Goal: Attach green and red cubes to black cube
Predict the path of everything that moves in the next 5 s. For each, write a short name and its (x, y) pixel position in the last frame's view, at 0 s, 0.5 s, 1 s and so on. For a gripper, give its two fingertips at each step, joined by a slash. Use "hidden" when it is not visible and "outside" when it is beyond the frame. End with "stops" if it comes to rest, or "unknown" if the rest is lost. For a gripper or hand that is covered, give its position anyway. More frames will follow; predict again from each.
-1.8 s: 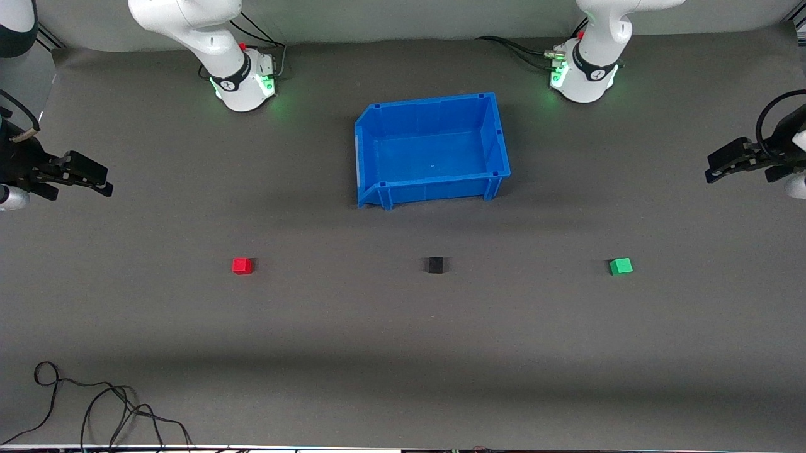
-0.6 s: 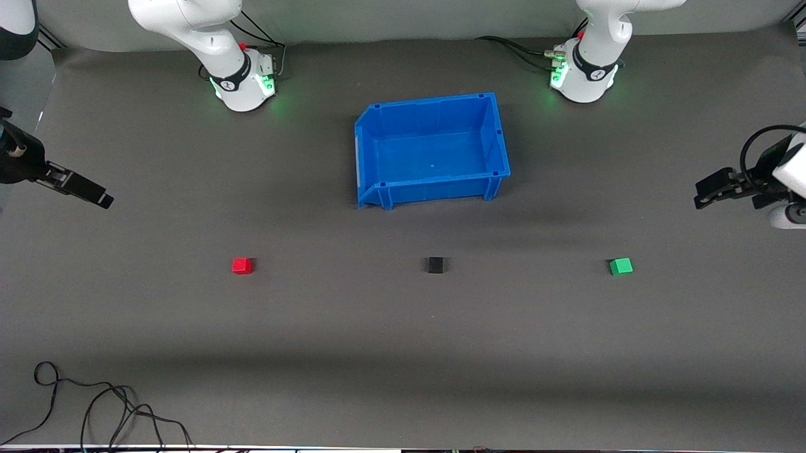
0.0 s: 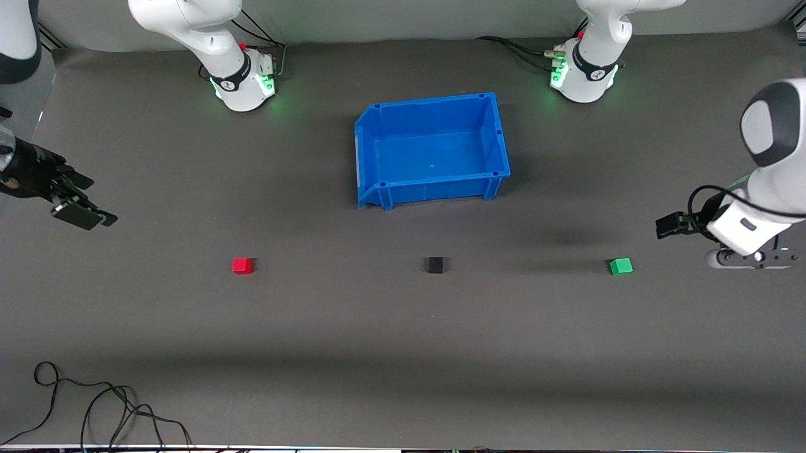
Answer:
red cube: (242, 266) (242, 266) (242, 266) (242, 266) (242, 266) (242, 269) (242, 271) (264, 273) (291, 275) (320, 277) (375, 274)
green cube: (621, 267) (621, 267) (621, 267) (621, 267) (621, 267) (622, 267) (622, 268) (593, 268) (558, 268) (523, 268) (486, 270)
robot's left gripper: (660, 234)/(705, 233) (635, 267)/(673, 266) (618, 271)/(648, 269) (614, 266)/(643, 264) (613, 267)/(637, 265) (616, 270)/(635, 269) (618, 274)/(632, 273) (605, 286)/(616, 279) (562, 279)/(569, 266) (523, 278)/(522, 264) (485, 273)/(483, 259)
robot's right gripper: (92, 187)/(113, 221) (148, 216)/(161, 252) (200, 239)/(203, 273) (230, 253)/(230, 286) (241, 255)/(242, 286) (242, 255)/(243, 286) (241, 263)/(242, 283) (241, 268)/(242, 282) (260, 275)/(260, 290) (325, 271)/(325, 287) (382, 268)/(381, 283)

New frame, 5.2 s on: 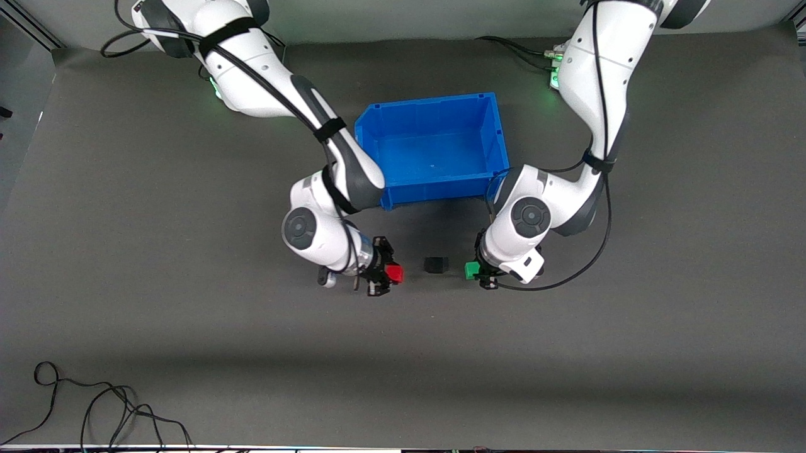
red cube: (394, 273) (414, 269) (418, 268) stops
green cube: (474, 271) (461, 271) (454, 267) stops
robot's left gripper: (479, 279)/(477, 265) (467, 280)/(465, 266) (459, 275)/(457, 261) (458, 275)/(456, 261) (454, 274)/(452, 257) (457, 285)/(453, 253) (495, 288)/(497, 252) (571, 285)/(583, 247) (638, 239)/(670, 208) (667, 217)/(717, 204) (693, 194)/(751, 195)
robot's right gripper: (395, 268)/(394, 283) (415, 264)/(414, 278) (418, 263)/(417, 277) (420, 261)/(419, 275) (422, 262)/(421, 277) (423, 255)/(421, 287) (399, 260)/(398, 295) (327, 245)/(334, 285) (233, 219)/(254, 256) (132, 201)/(165, 227) (60, 194)/(105, 202)

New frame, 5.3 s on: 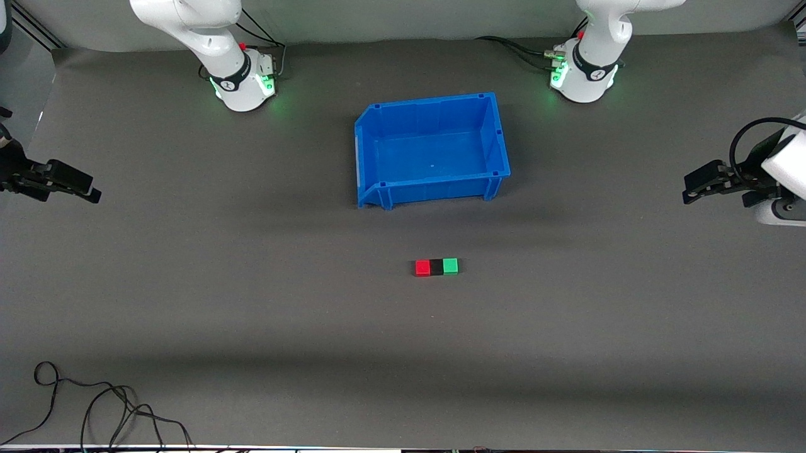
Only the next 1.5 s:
robot's right gripper: (49, 197)/(97, 198) (62, 189)/(110, 189) stops

